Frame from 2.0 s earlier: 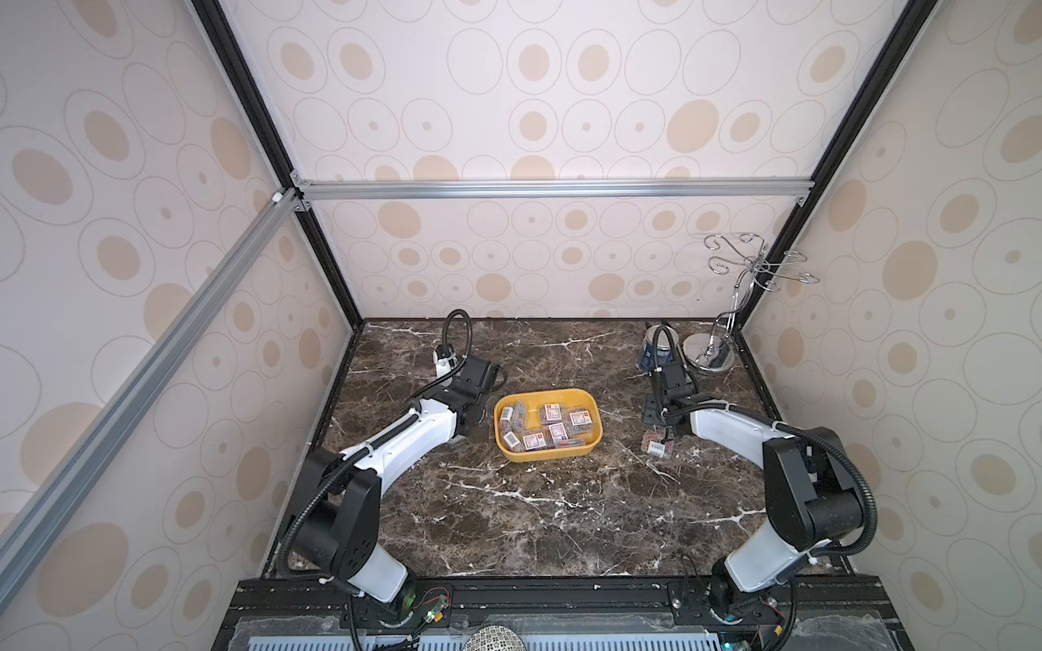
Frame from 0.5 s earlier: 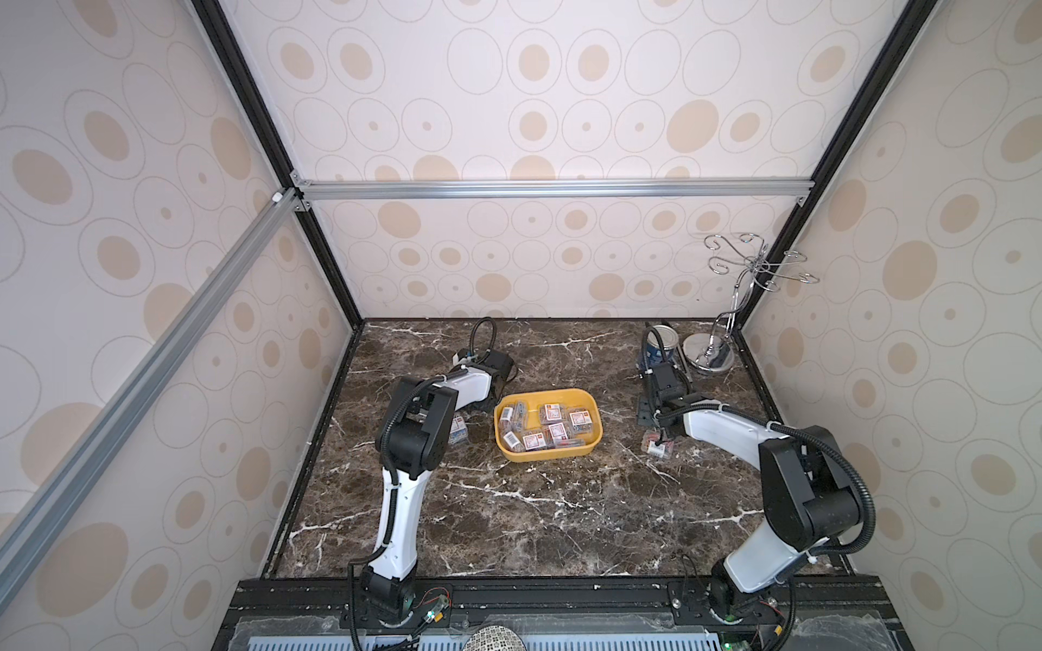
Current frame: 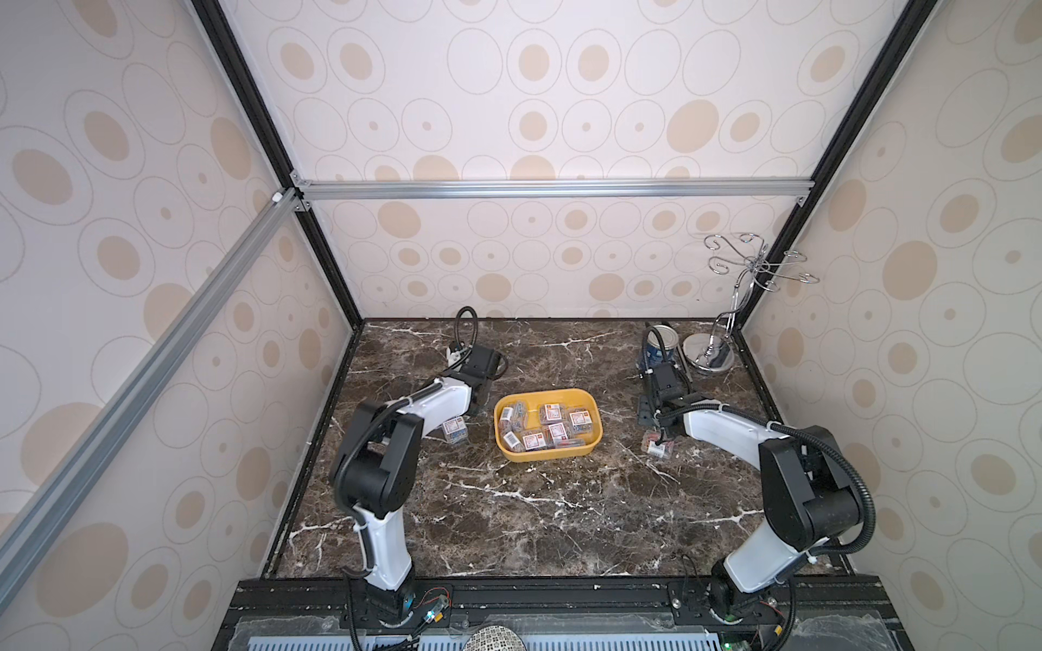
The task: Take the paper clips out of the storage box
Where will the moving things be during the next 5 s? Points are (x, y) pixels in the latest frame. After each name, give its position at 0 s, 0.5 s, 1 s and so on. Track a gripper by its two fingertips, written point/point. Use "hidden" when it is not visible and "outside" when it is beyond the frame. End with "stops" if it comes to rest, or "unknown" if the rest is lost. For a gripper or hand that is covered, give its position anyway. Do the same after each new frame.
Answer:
left gripper: (458, 391)/(479, 409) (430, 407)/(454, 425) (425, 419)/(449, 429) (419, 430)/(444, 434) (415, 439)/(440, 438) stops
right gripper: (646, 423)/(663, 409) (646, 423)/(663, 409) (614, 426)/(624, 409) (581, 429)/(585, 409) (553, 431)/(551, 408) (543, 429)/(542, 407) (541, 426)/(540, 405) (538, 425)/(538, 404) (535, 425)/(535, 406) (544, 423)/(543, 406) (564, 420)/(563, 402)

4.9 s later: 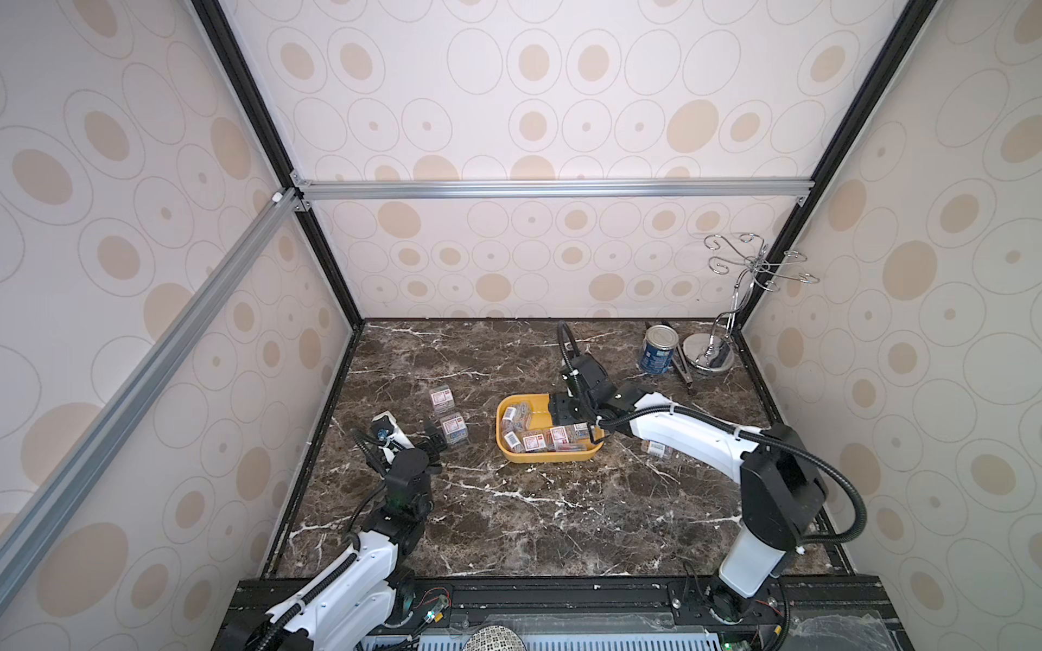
left gripper: (415, 439)/(438, 436) (415, 439)/(438, 436) (415, 439)/(438, 436) (415, 439)/(438, 436) (415, 439)/(438, 436) (415, 439)/(438, 436) (415, 439)/(438, 436) (415, 439)/(438, 436) (415, 439)/(438, 436) (450, 404)/(469, 417) (495, 403)/(511, 417)
right gripper: (555, 418)/(554, 400) (601, 428)/(599, 409) (643, 431)/(645, 412) (635, 429)/(637, 409) (627, 426)/(628, 406) (619, 423)/(620, 404) (632, 424)/(636, 404) (645, 425)/(651, 404) (643, 426)/(648, 405) stops

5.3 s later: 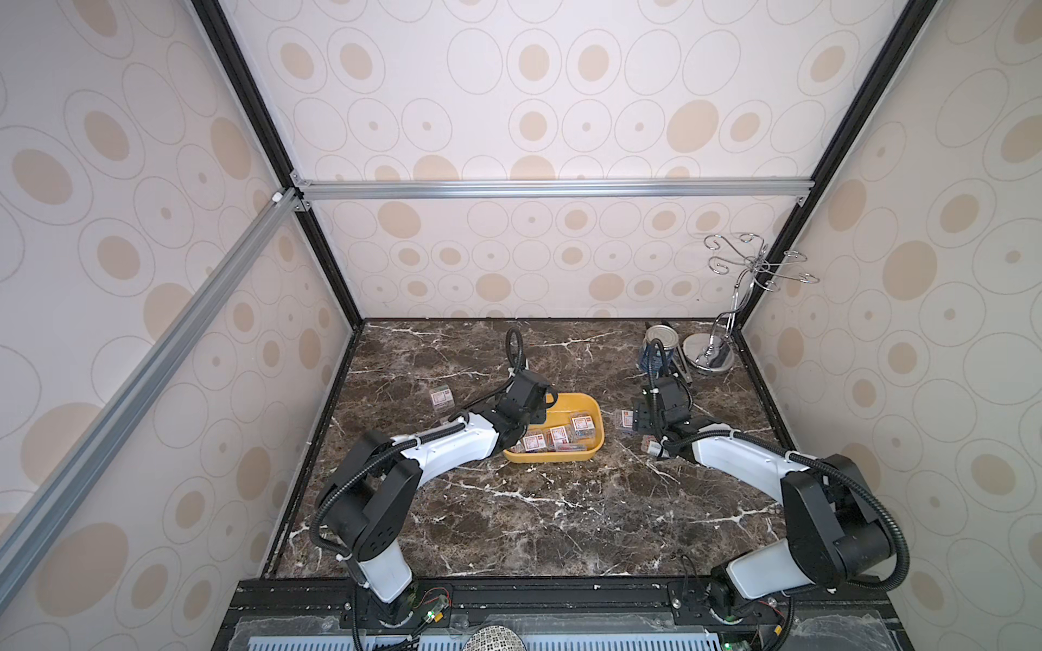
left gripper: (521, 409)/(536, 422) (521, 417)/(539, 430) (523, 418)/(539, 431) (524, 418)/(539, 431) (524, 418)/(539, 431) (519, 405)/(534, 420) (467, 400)/(485, 412) (463, 392)/(480, 408) (469, 387)/(485, 403) (477, 382)/(493, 397) (477, 381)/(496, 397)

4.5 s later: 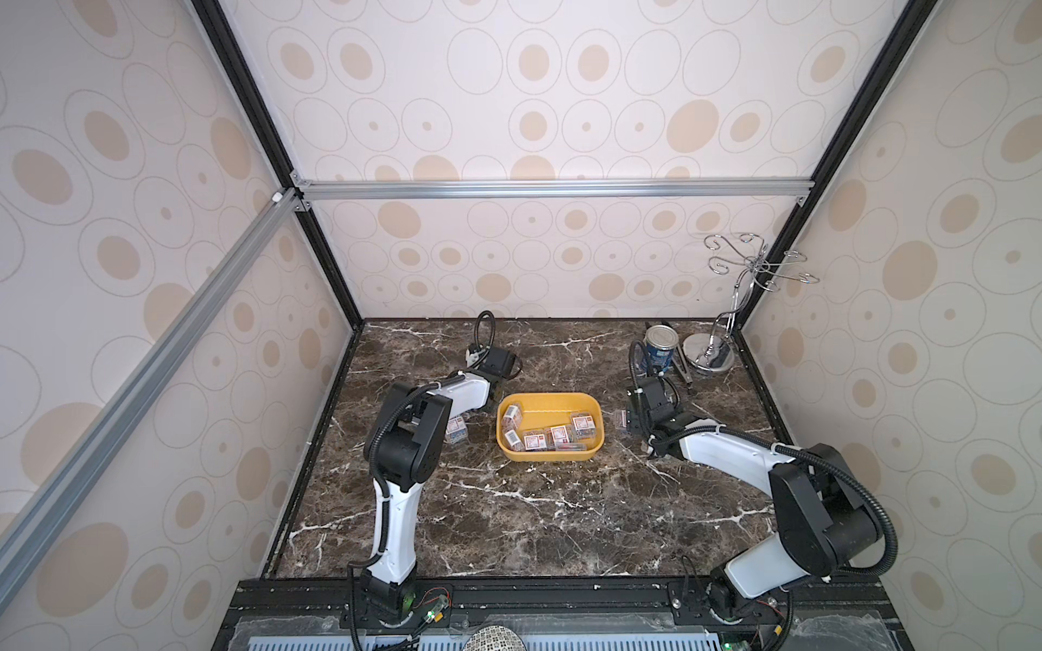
left gripper: (477, 382)/(493, 397) (477, 381)/(496, 397) (473, 380)/(494, 396) (452, 401)/(473, 411) (423, 433)/(446, 435) stops
right gripper: (632, 430)/(637, 409) (631, 430)/(635, 409) (630, 430)/(635, 409) (629, 429)/(634, 408) (612, 431)/(615, 409) (538, 447)/(534, 423) (515, 457)/(509, 435) (514, 455)/(506, 435) (516, 452)/(510, 435) (516, 452)/(510, 435) (557, 446)/(554, 427)

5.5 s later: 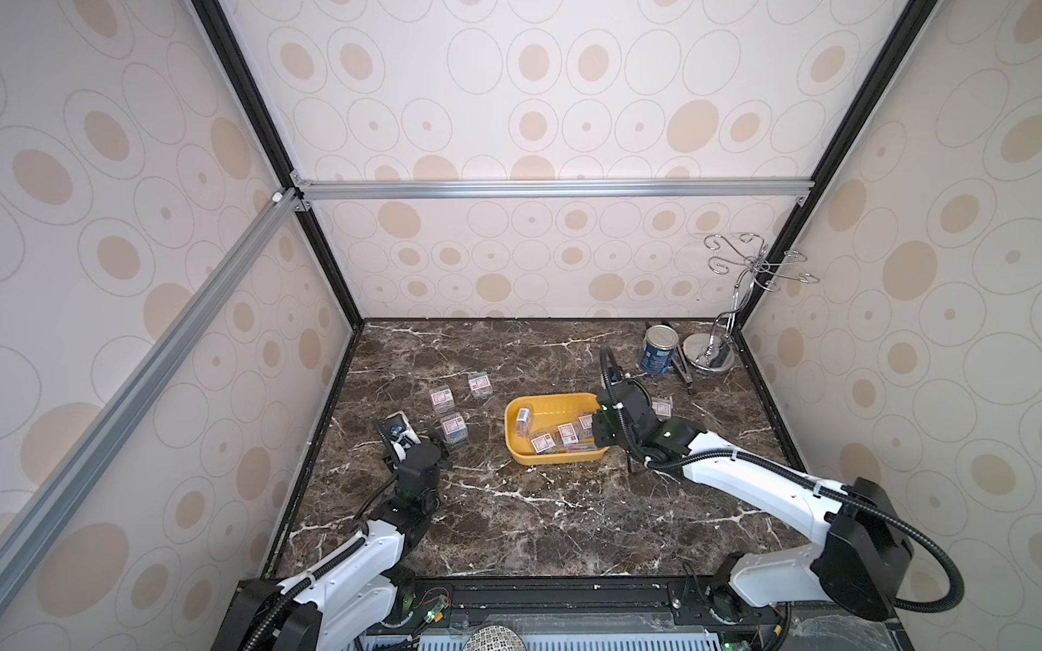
left gripper: (418, 438)/(440, 439) (418, 438)/(440, 439) (418, 438)/(440, 439) (418, 438)/(440, 439) (418, 438)/(440, 439) (420, 437)/(442, 438) (424, 434)/(446, 436) (428, 431)/(451, 433) (449, 422)/(468, 429) (469, 412)/(486, 425) (490, 402)/(503, 422)
right gripper: (597, 439)/(597, 420) (608, 456)/(614, 442) (618, 473)/(631, 464) (622, 485)/(642, 479) (619, 488)/(643, 484) (622, 483)/(644, 476) (636, 464)/(647, 449) (650, 446)/(650, 422) stops

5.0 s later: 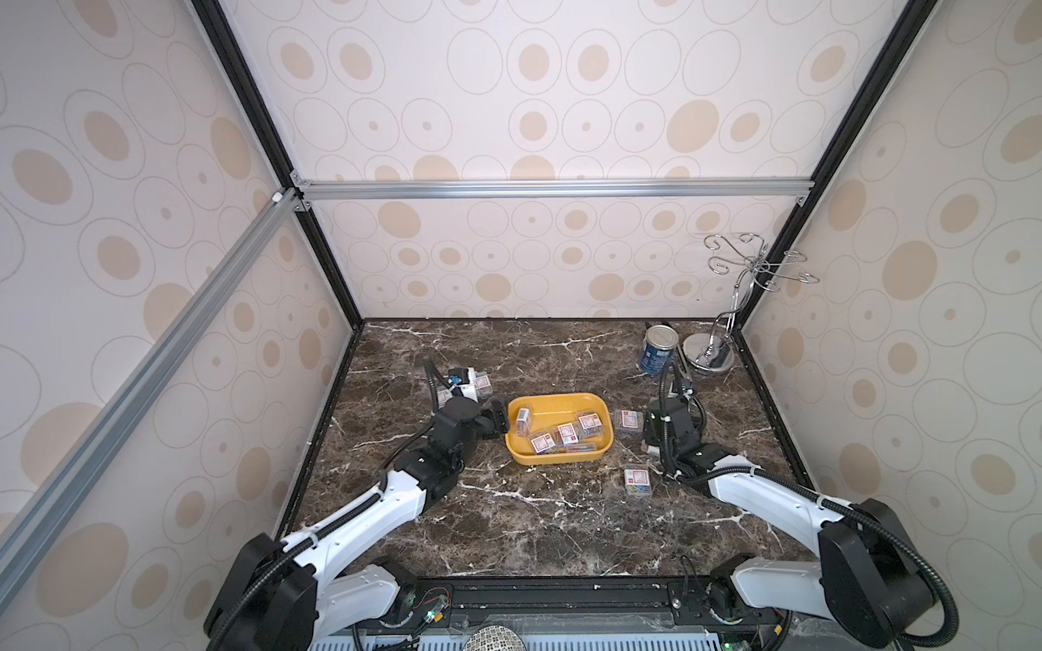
clear paper clip box: (523, 420) hidden hidden hidden hidden hidden (475, 415) (473, 430) (483, 436) stops
left gripper: (490, 402)/(503, 422) (521, 405)/(536, 425) (519, 413)/(539, 428) (523, 417)/(541, 428) (524, 411)/(540, 423) (502, 406)/(518, 419) (466, 418)/(482, 429) (463, 430)/(480, 442) (472, 431)/(489, 447) stops
right gripper: (648, 439)/(650, 415) (648, 441)/(650, 417) (646, 441)/(650, 417) (646, 441)/(650, 417) (646, 441)/(650, 417) (646, 440)/(648, 416) (640, 438)/(639, 414) (632, 438)/(627, 413) stops

